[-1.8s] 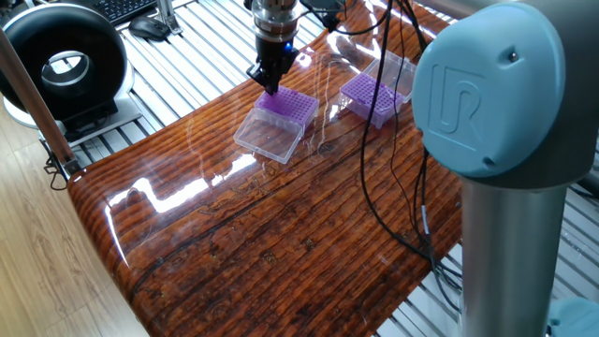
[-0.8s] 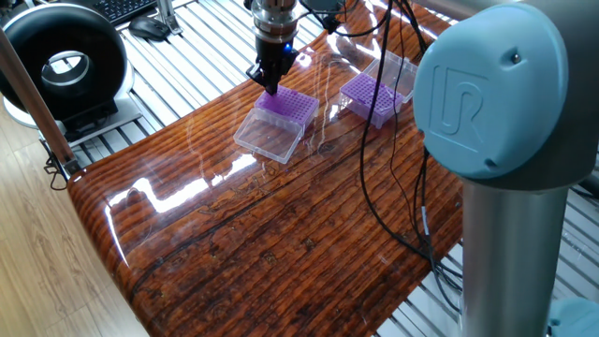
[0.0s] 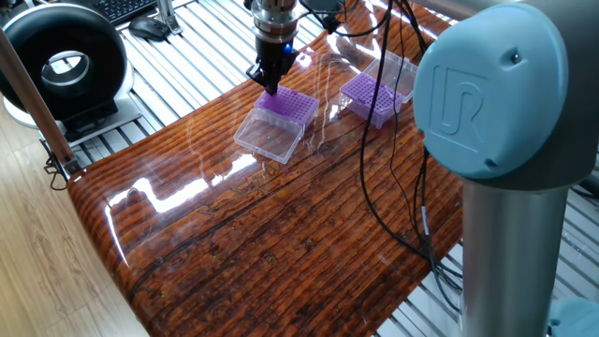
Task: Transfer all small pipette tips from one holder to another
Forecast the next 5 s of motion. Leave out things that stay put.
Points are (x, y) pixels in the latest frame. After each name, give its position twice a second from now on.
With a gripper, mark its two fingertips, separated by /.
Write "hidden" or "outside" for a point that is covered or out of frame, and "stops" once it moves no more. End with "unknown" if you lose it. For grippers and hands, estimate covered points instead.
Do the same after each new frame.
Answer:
small clear pipette tip: (272, 98) (285, 90) (295, 84) (304, 77) (312, 72) (330, 73) (349, 73) (356, 77) (361, 80) stops
small clear pipette tip: (262, 107) (272, 102) stops
gripper: (276, 89)/(276, 89) (282, 85)/(282, 85) (287, 81)/(287, 81) (291, 76)/(291, 76) (302, 68)/(302, 68) (321, 64)/(322, 64) (338, 65)/(338, 65) (351, 69)/(351, 69) (359, 74)/(360, 73) (365, 76)/(366, 76) (368, 78)/(368, 77)

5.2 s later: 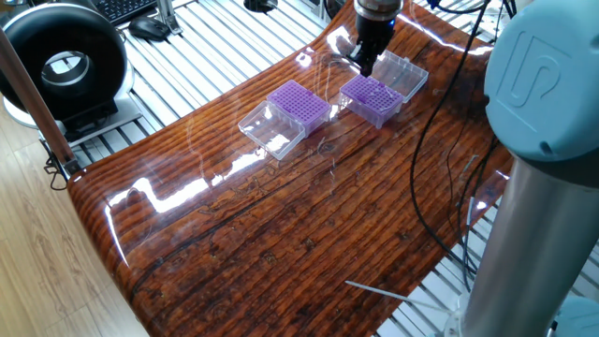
gripper: (367, 77)/(368, 77) (368, 78)/(369, 78) (366, 80)/(367, 79) (365, 81)/(366, 81) (363, 83)/(363, 83) (362, 87)/(367, 82) (363, 88)/(369, 83) (362, 88)/(367, 82) (348, 86)/(353, 81) (322, 84)/(328, 80) (299, 85)/(305, 82)

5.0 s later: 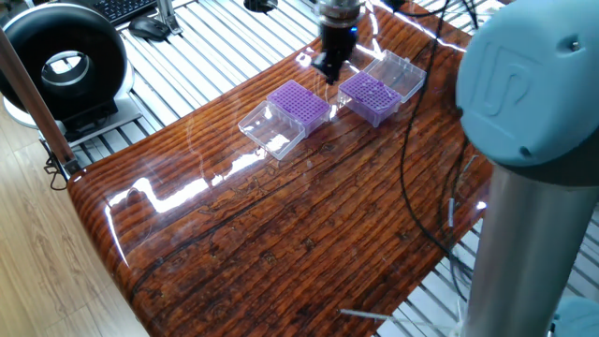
gripper: (310, 85)/(316, 81) (293, 86)/(299, 82) (287, 86)/(294, 82) (289, 84)/(290, 83) (291, 82)/(292, 82) (284, 85)/(290, 82) (273, 89)/(283, 82) (268, 90)/(278, 83) (266, 93)/(276, 87) stops

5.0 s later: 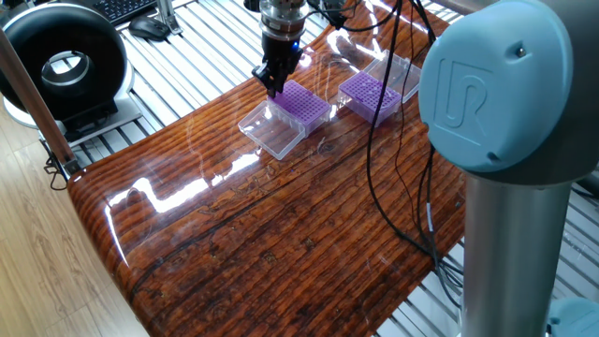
small clear pipette tip: (274, 101) (274, 101) (274, 101) (274, 101) (274, 101) (274, 101) (274, 101) (278, 83) (284, 78) (295, 72) (303, 69)
gripper: (270, 97)/(278, 92) (268, 97)/(275, 93) (268, 97)/(275, 94) (272, 96)/(277, 93) (273, 95)/(273, 94) (275, 89)/(276, 89) (273, 86)/(273, 86) (274, 80)/(274, 80) (280, 72)/(280, 72) (295, 65)/(295, 65) (315, 61)/(315, 61)

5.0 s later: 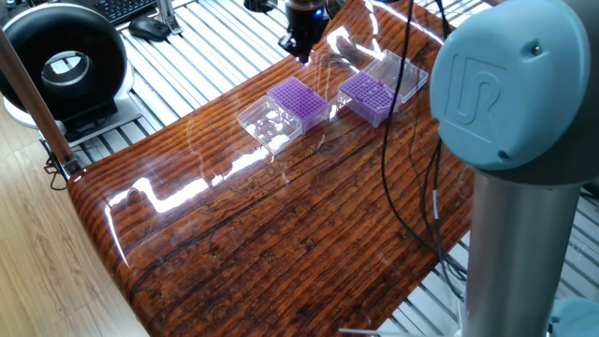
small clear pipette tip: (303, 69) (318, 68) (340, 76) (340, 76) (343, 78) (344, 79) (349, 80) (354, 83) stops
gripper: (313, 61)/(313, 61) (328, 64)/(329, 64) (339, 69)/(339, 69) (344, 71)/(344, 71) (344, 72)/(344, 71) (341, 71)/(342, 71) (346, 72)/(346, 72) (351, 76)/(351, 76) (354, 79)/(354, 79) stops

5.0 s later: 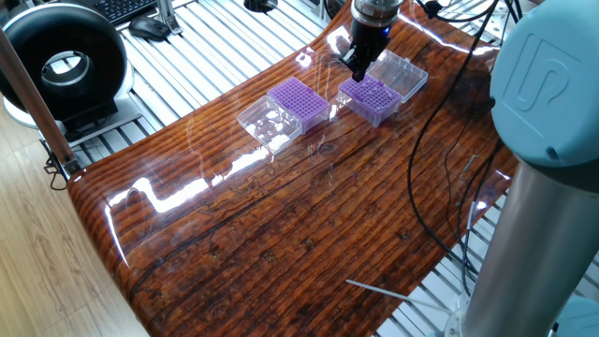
gripper: (354, 80)/(355, 80) (354, 80)/(354, 80) (354, 80)/(354, 80) (353, 80)/(353, 80) (350, 79)/(350, 79) (347, 79)/(347, 78) (342, 77)/(343, 77) (344, 77)/(344, 76) (349, 77)/(350, 77) (356, 78)/(356, 78) (358, 81)/(358, 81)

